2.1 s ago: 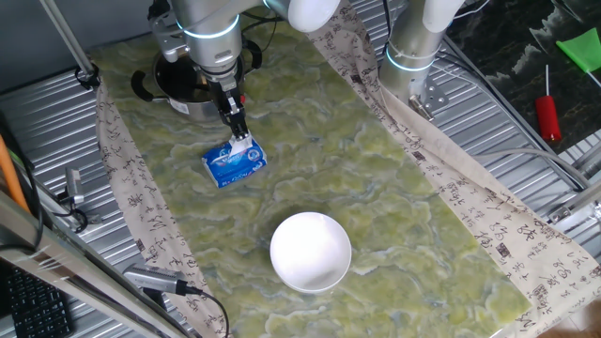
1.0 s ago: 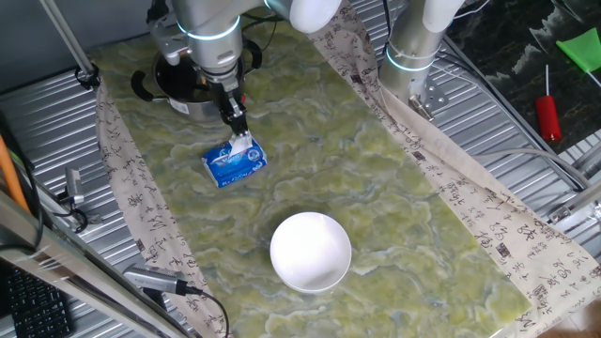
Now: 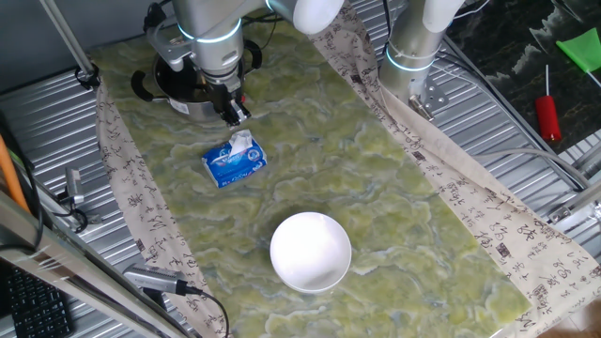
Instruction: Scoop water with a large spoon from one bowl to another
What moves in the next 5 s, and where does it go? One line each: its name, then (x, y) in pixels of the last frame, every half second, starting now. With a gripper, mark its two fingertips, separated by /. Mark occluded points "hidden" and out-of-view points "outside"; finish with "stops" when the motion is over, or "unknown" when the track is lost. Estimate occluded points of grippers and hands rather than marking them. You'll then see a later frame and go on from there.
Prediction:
gripper: (232, 125)/(232, 125) (230, 126)/(230, 126) (227, 120)/(227, 120) (225, 106)/(225, 106) (219, 95)/(219, 95) (219, 88)/(219, 88) (220, 81)/(220, 81) stops

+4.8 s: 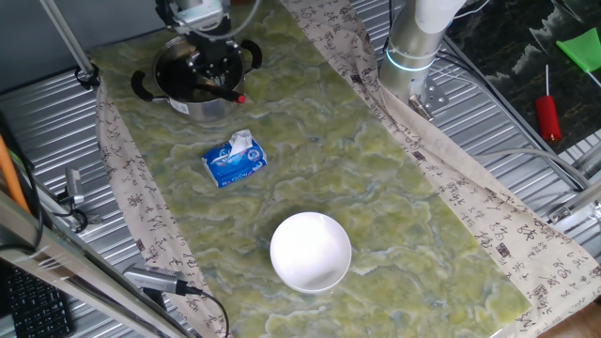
gripper: (219, 82)/(219, 82) (219, 83)/(219, 83) (219, 83)/(219, 83) (218, 80)/(218, 80) (216, 68)/(216, 68) (215, 59)/(215, 59) (214, 61)/(214, 61) (210, 66)/(210, 66) (208, 70)/(208, 70) (205, 76)/(205, 76) (203, 81)/(203, 81)

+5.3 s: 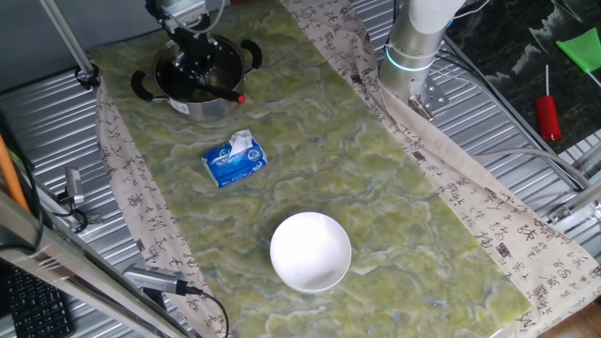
gripper: (204, 83)/(204, 83) (205, 83)/(203, 84) (210, 81)/(199, 88) (215, 77)/(196, 89) (218, 79)/(199, 90) (220, 81)/(202, 92) (223, 83)/(205, 95) (225, 86)/(207, 98) (226, 88)/(208, 99) stops

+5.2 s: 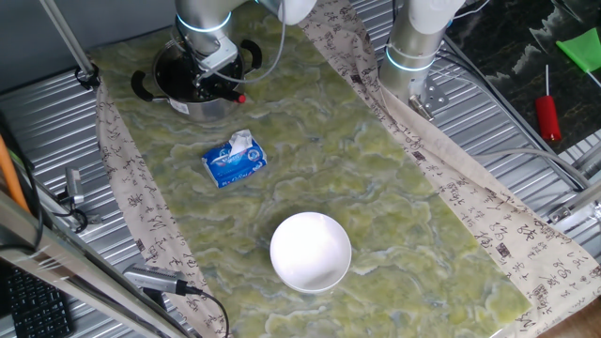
ladle with red-tipped black handle: (208, 90) (210, 89) (213, 88) (214, 88) (215, 87) (217, 86) (218, 85) stops

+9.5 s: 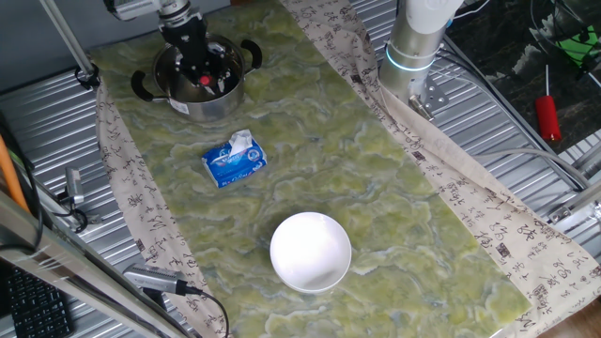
gripper: (221, 90)/(216, 92) (222, 92)/(216, 95) (220, 94)/(215, 96) (219, 97)/(214, 99) (220, 98)/(214, 100) stops

